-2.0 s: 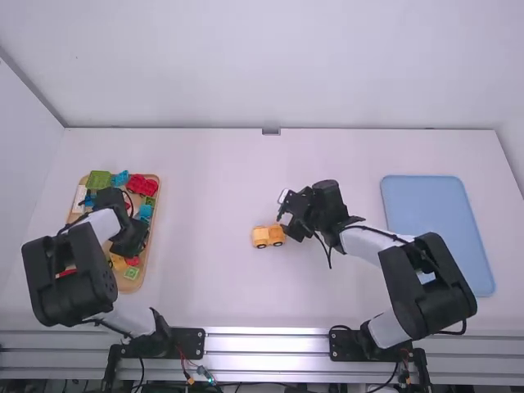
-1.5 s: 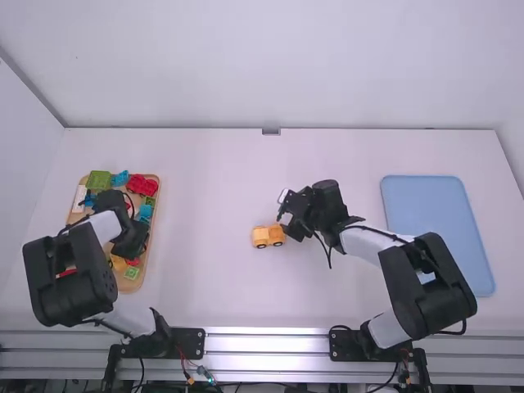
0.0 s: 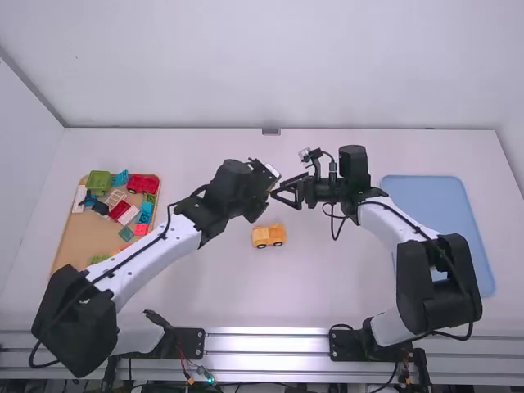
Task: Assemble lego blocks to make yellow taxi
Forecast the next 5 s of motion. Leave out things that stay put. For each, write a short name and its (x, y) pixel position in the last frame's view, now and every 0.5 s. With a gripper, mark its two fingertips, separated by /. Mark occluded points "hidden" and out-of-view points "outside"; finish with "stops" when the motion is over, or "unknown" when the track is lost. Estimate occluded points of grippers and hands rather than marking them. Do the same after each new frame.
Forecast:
small yellow lego brick: hidden hidden hidden hidden hidden hidden (274, 201) (271, 202) (264, 203) (260, 204) (260, 203)
robot's left gripper: (263, 187)/(268, 192) (268, 188)/(272, 193) (266, 191)/(270, 197) (269, 192)/(273, 198) (272, 191)/(275, 197) (263, 179)/(284, 209) (252, 181)/(273, 211) (252, 190)/(259, 221) (257, 195)/(260, 223) (258, 201)/(260, 218) (258, 205)/(259, 211)
robot's right gripper: (272, 193)/(281, 185) (276, 192)/(286, 187) (275, 194)/(283, 188) (269, 196)/(277, 191) (270, 194)/(276, 191) (269, 194)/(272, 192) (277, 194)/(281, 190) (269, 205)/(269, 196) (261, 213)/(260, 203) (259, 209)/(259, 199) (259, 208)/(259, 198)

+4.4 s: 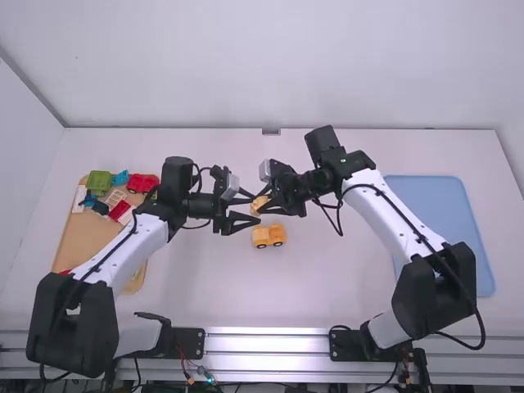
small yellow lego brick: (260, 205) (260, 203) (264, 202) (286, 204) (302, 217) (307, 228) (305, 232) stops
robot's left gripper: (258, 199)/(260, 220) (258, 206)/(259, 211) (260, 204)/(262, 211) (282, 204)/(285, 212) (304, 218)/(306, 225) (299, 224)/(301, 232) (299, 227)/(301, 235) (297, 217)/(303, 246) (289, 194)/(294, 226) (241, 192)/(255, 220) (246, 201)/(256, 231)
robot's right gripper: (259, 209)/(259, 199) (259, 209)/(259, 199) (259, 212)/(260, 179) (318, 181)/(347, 159) (341, 210)/(377, 199) (341, 209)/(377, 198) (331, 206)/(364, 194) (333, 207)/(367, 194) (326, 211)/(357, 194) (305, 243)/(318, 215) (305, 243)/(311, 219)

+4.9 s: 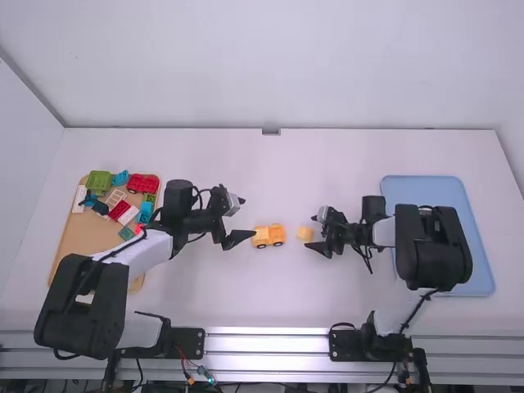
small yellow lego brick: (305, 233) (305, 233) (305, 233) (294, 220) (288, 227) (282, 235) stops
robot's left gripper: (245, 201)/(255, 232) (246, 202)/(256, 232) (248, 205)/(256, 235) (258, 220)/(262, 250) (268, 225)/(271, 243) (270, 233)/(270, 250) stops
robot's right gripper: (305, 244)/(312, 219) (302, 240)/(304, 226) (303, 237)/(305, 230) (292, 226)/(292, 217) (288, 227)/(288, 219) (280, 238)/(279, 229) (278, 244)/(278, 235) (278, 241)/(278, 233) (276, 242)/(276, 234) (277, 244)/(277, 227) (279, 234)/(279, 234)

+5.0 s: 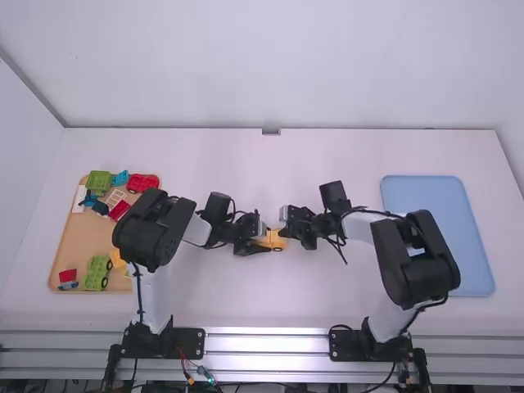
yellow lego car base: (269, 240) (269, 239) (269, 237) (269, 234) (269, 232) stops
small yellow lego brick: (278, 236) (277, 234) (277, 232) (278, 229) (278, 227) stops
robot's left gripper: (270, 231)/(270, 249) (270, 230)/(270, 247) (269, 229)/(269, 246) (269, 221)/(271, 239) (253, 208)/(262, 234) (151, 210)/(186, 209) (103, 256)/(133, 233) (111, 266)/(128, 252) (112, 266)/(126, 256) stops
robot's right gripper: (279, 234)/(279, 234) (279, 234)/(279, 234) (278, 232)/(278, 232) (294, 221)/(302, 191) (295, 225)/(305, 196) (294, 217)/(305, 187) (293, 211)/(306, 182) (293, 206)/(306, 178) stops

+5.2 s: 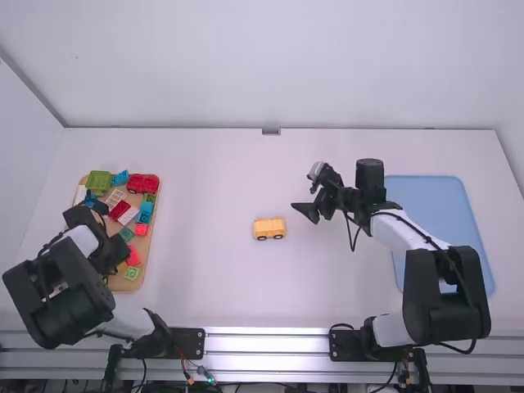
orange-yellow lego brick: (120, 261) hidden hidden hidden (228, 208) (236, 226) (234, 233) (234, 230) stops
robot's left gripper: (112, 265)/(124, 257) (116, 266)/(125, 259) (116, 262)/(122, 257) (172, 198)/(181, 200) (227, 218)/(230, 226) (228, 228)/(228, 236) (232, 222)/(233, 238) (229, 211)/(230, 241) (232, 215)/(240, 245) (233, 218)/(238, 241) (235, 228)/(236, 237)
robot's right gripper: (293, 203)/(308, 177) (293, 203)/(308, 177) (293, 202)/(308, 177) (293, 204)/(308, 179) (308, 211)/(325, 183) (311, 213)/(330, 183) (311, 214)/(330, 184) (311, 214)/(330, 184) (299, 223)/(314, 190) (286, 244)/(293, 211) (286, 245)/(291, 214)

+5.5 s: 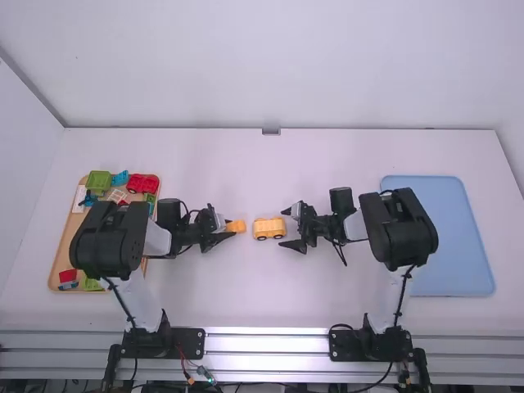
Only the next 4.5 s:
orange-yellow lego brick: (235, 227) (248, 224) (257, 223) (262, 224) stops
robot's left gripper: (233, 223)/(235, 231) (242, 225)/(244, 234) (256, 221)/(257, 230) (265, 218)/(266, 227) (267, 221)/(267, 230) (272, 221)/(272, 230) (262, 217)/(263, 226) (262, 217)/(264, 226) stops
robot's right gripper: (279, 241)/(281, 212) (273, 241)/(272, 212) (269, 238)/(268, 219) stops

